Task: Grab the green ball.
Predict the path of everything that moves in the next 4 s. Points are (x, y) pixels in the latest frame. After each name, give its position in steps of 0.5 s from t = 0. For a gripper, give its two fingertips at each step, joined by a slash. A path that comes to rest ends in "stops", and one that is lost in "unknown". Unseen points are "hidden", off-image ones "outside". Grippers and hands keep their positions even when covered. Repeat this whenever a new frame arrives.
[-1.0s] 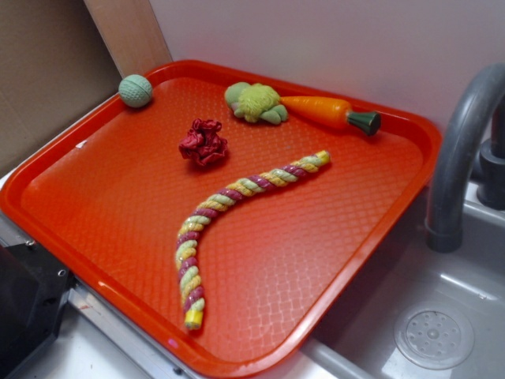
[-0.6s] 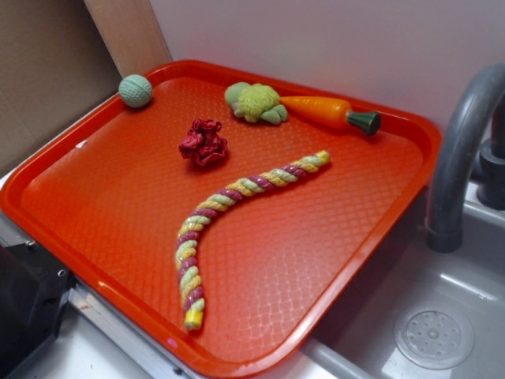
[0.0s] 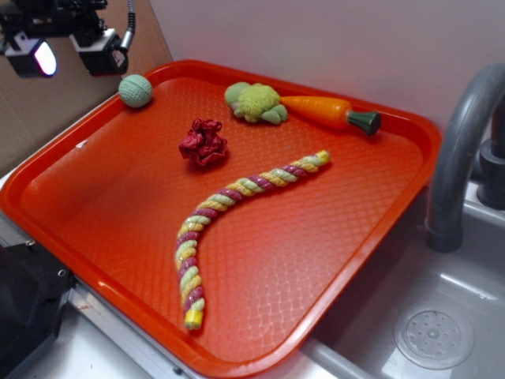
green ball: (136, 91) (136, 91) (136, 91) (136, 91) (133, 88) (127, 84) (124, 84) (120, 82) (101, 71)
robot's right gripper: (46, 69)/(103, 66) (49, 103)/(105, 93) (98, 87)/(149, 80) (114, 80)/(163, 73) (114, 80)/(159, 75) (108, 76)/(152, 74) (109, 80)/(140, 80) (112, 82)/(137, 82) (96, 61)/(119, 62)

